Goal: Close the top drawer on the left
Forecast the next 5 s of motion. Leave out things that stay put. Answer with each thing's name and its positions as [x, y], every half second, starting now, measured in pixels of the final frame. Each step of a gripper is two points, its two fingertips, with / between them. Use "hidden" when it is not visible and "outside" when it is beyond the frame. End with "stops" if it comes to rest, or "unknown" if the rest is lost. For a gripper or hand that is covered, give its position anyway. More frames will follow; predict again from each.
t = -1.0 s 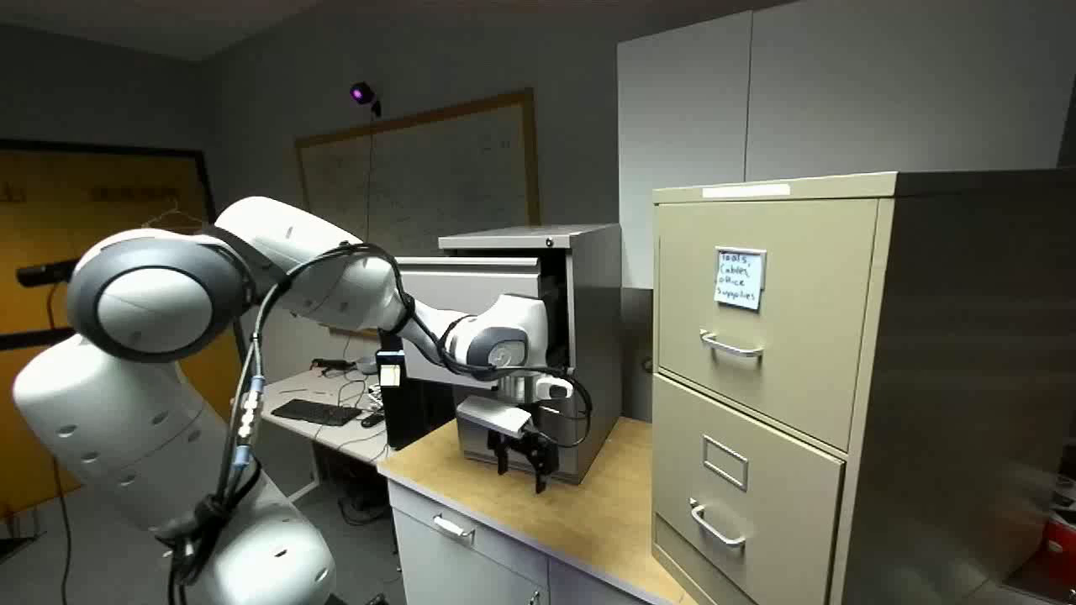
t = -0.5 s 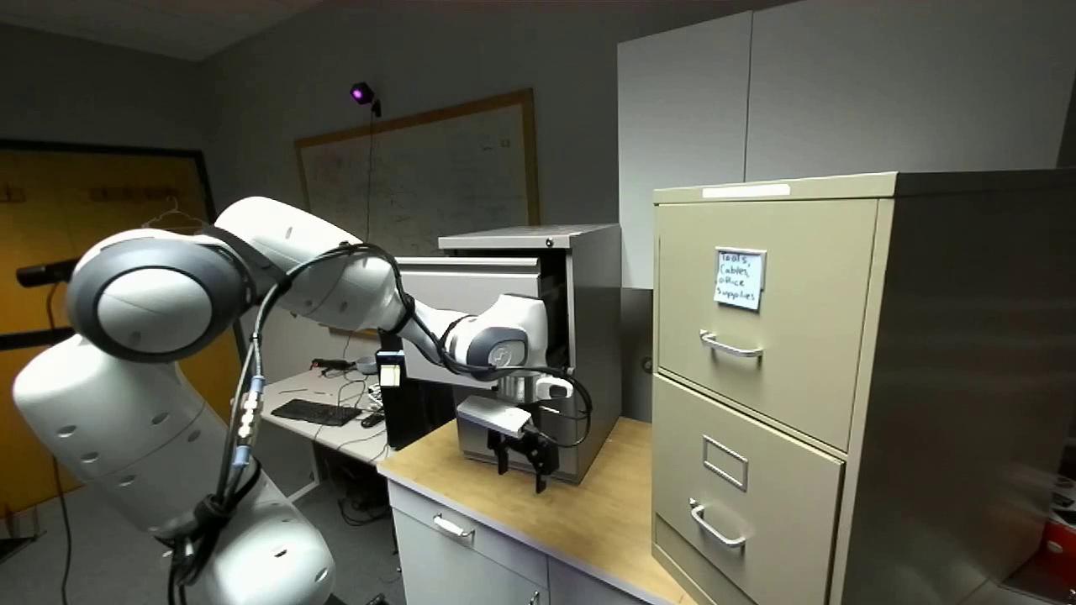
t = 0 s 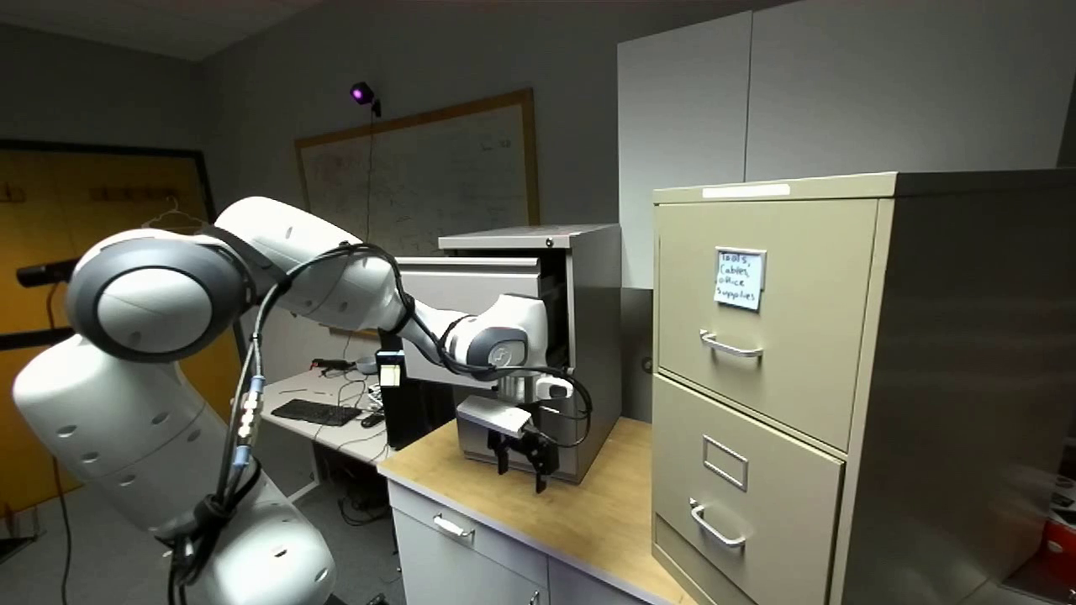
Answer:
gray cabinet drawer: [481, 323] [481, 323] [481, 323] [481, 323] [481, 323] [481, 323] [481, 323] [483, 322] [487, 321] [494, 317] [502, 312]
gripper: [542, 490]/[506, 474] [543, 492]/[507, 475] [554, 476]/[519, 462] [546, 418]/[515, 409] [518, 364]/[506, 362] [493, 311]/[493, 311] [478, 287]/[477, 287] [464, 281]/[464, 281] [471, 267]/[470, 267] [485, 264]/[485, 263] [498, 260]/[497, 260]

